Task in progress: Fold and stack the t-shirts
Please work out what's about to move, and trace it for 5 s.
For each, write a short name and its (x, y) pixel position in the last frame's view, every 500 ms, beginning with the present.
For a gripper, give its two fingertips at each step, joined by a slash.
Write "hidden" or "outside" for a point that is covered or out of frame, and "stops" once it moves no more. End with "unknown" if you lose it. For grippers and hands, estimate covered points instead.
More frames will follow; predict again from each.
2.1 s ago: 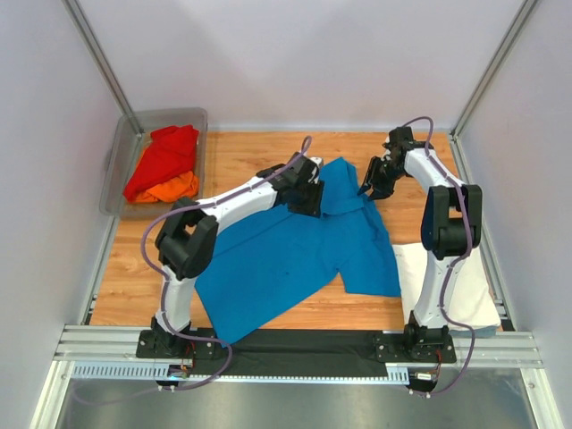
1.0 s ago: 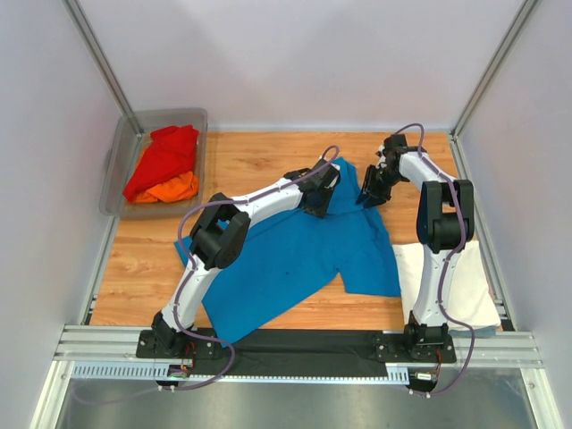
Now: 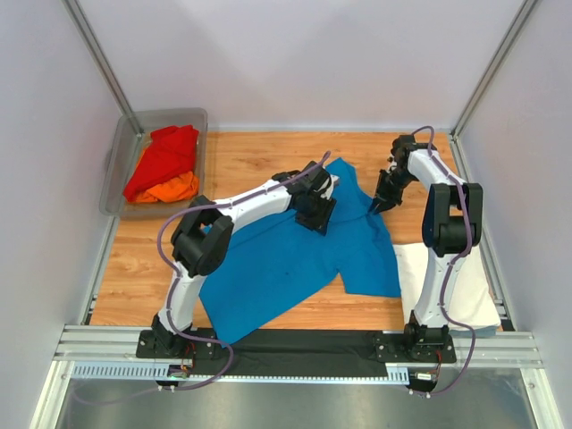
blue t-shirt: (290, 250) (289, 250) (287, 245) (285, 234) (284, 232) (284, 232) (284, 232) (284, 232) (284, 232) (283, 230) (280, 226)
robot's left gripper: (315, 230)/(325, 234) (319, 198)/(325, 198) (305, 202)/(312, 201) (296, 201)/(308, 201) (248, 303)/(259, 307) (239, 324)/(252, 331) (235, 332)/(245, 337) (241, 335)/(241, 335) (242, 332)/(242, 332) (235, 309)/(235, 309) (217, 301)/(217, 301)
robot's right gripper: (371, 211)/(375, 213) (355, 189)/(361, 192) (323, 172)/(329, 175) (334, 162)/(350, 170) (374, 208)/(389, 212) (375, 218)/(391, 222) (374, 222)/(390, 226) (381, 228)/(393, 230) (387, 239)/(390, 240) (388, 217)/(388, 217) (358, 189)/(358, 189)

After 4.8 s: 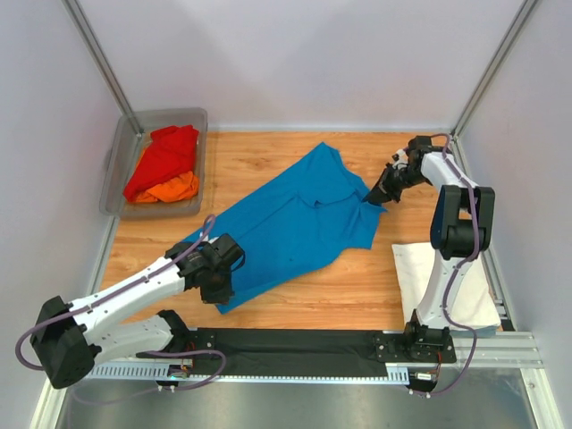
blue t-shirt: (282, 227) (276, 223) (274, 220) stops
robot's left gripper: (226, 302)/(226, 302) (210, 298)/(210, 298) (204, 283)/(204, 283) (200, 276)/(200, 276) (200, 274)/(200, 274) (197, 268)/(197, 268) (184, 256)/(201, 251) (226, 260)/(230, 259) (229, 273)/(230, 273) stops
robot's right gripper: (363, 201)/(363, 201) (353, 179)/(353, 179) (349, 164)/(349, 164) (341, 165)/(341, 165) (340, 157)/(340, 157) (339, 159)/(339, 159) (342, 141)/(343, 150) (339, 179)/(350, 185) (311, 210)/(311, 210) (303, 204)/(303, 204) (297, 195)/(297, 195)

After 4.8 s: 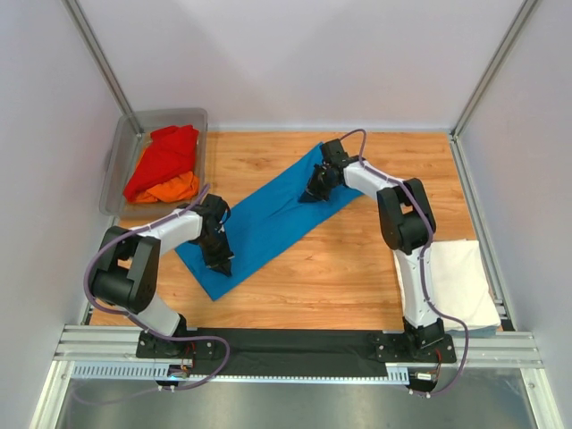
blue t-shirt: (272, 220) (271, 221) (271, 222) (271, 222) (269, 221) (271, 223) (289, 242) (293, 248) stops
robot's left gripper: (230, 274)/(230, 274) (227, 277)/(228, 276) (236, 269)/(236, 268) (237, 271)/(237, 271) (238, 272)/(238, 272) (247, 276)/(247, 276) (300, 306)/(301, 306) (294, 254)/(301, 254) (261, 221)/(269, 218) (245, 244)/(254, 241) (247, 268)/(258, 265)
robot's right gripper: (300, 201)/(300, 201) (298, 194)/(299, 195) (305, 205)/(305, 205) (305, 208)/(305, 208) (301, 198)/(301, 198) (302, 187)/(306, 190) (326, 174)/(341, 181) (337, 170)/(346, 175) (319, 169)/(333, 176) (299, 172)/(315, 176) (302, 164)/(320, 169)

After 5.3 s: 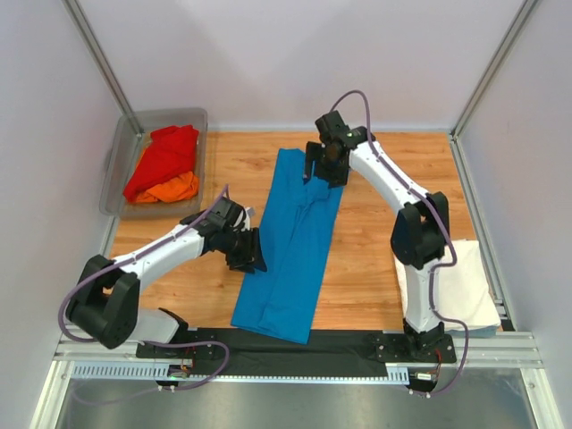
blue t-shirt: (293, 246) (296, 246) (305, 233) (310, 224) (310, 224) (310, 224) (310, 225) (309, 231) (311, 219) (311, 205) (312, 202)
robot's left gripper: (255, 272)/(266, 270) (262, 296)/(273, 293) (253, 280)/(267, 277) (248, 284)/(261, 281) (253, 291)/(265, 290) (255, 295)/(265, 293) (259, 300)/(259, 300) (260, 316)/(260, 316) (274, 271)/(274, 271) (277, 211)/(277, 211) (279, 207)/(279, 207)
robot's right gripper: (306, 184)/(328, 188) (293, 239)/(317, 238) (298, 229)/(321, 223) (314, 221)/(340, 215) (332, 303)/(351, 310) (315, 301)/(330, 309) (325, 311)/(327, 312) (334, 319)/(334, 319) (352, 296)/(352, 296) (346, 215)/(346, 215) (344, 208)/(344, 208)

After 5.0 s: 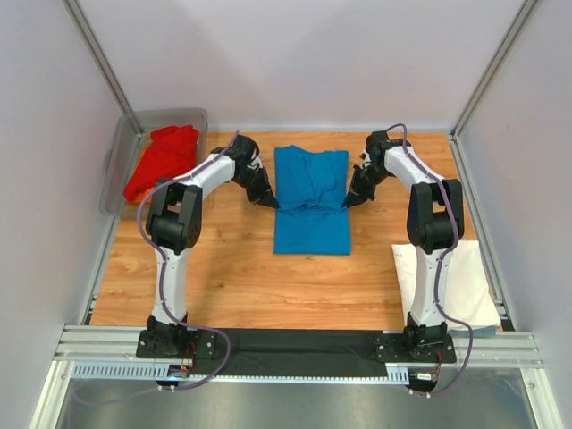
blue t-shirt: (312, 202) (312, 202) (312, 201) (312, 198) (312, 198) (312, 198) (312, 198) (309, 221) (305, 255) (304, 251) (304, 236)
robot's left gripper: (279, 207)/(279, 207) (272, 205)/(279, 203) (294, 222)/(297, 222) (282, 231)/(290, 229) (271, 258)/(285, 248) (275, 255)/(284, 241) (279, 250)/(282, 242) (276, 247)/(276, 247) (256, 301)/(256, 301) (256, 272)/(256, 272) (262, 207)/(262, 207)
robot's right gripper: (344, 207)/(345, 208) (342, 205)/(356, 210) (334, 206)/(336, 206) (336, 204)/(356, 207) (342, 242)/(361, 255) (341, 235)/(352, 251) (342, 236)/(349, 247) (345, 249)/(345, 249) (343, 309)/(343, 309) (344, 284)/(344, 284) (339, 220)/(339, 220)

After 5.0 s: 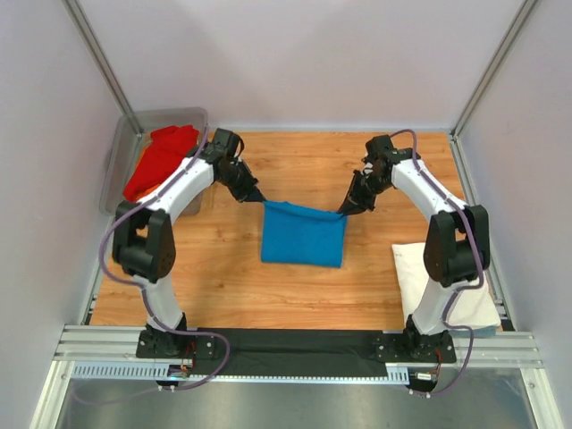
robot's left gripper: (265, 200)/(265, 200) (253, 189)/(266, 182) (256, 230)/(270, 227) (261, 223)/(273, 223) (267, 226)/(273, 226) (270, 229)/(270, 229) (271, 231)/(271, 231) (269, 240)/(269, 240) (264, 245)/(269, 243) (287, 226)/(302, 235) (321, 257)/(328, 274)
robot's right gripper: (339, 214)/(340, 215) (352, 184)/(369, 193) (337, 225)/(355, 233) (332, 219)/(350, 226) (340, 215)/(352, 223) (351, 215)/(354, 218) (345, 216)/(348, 220) (345, 215)/(345, 215) (346, 213)/(347, 214) (356, 210)/(375, 223) (371, 223)/(396, 241)

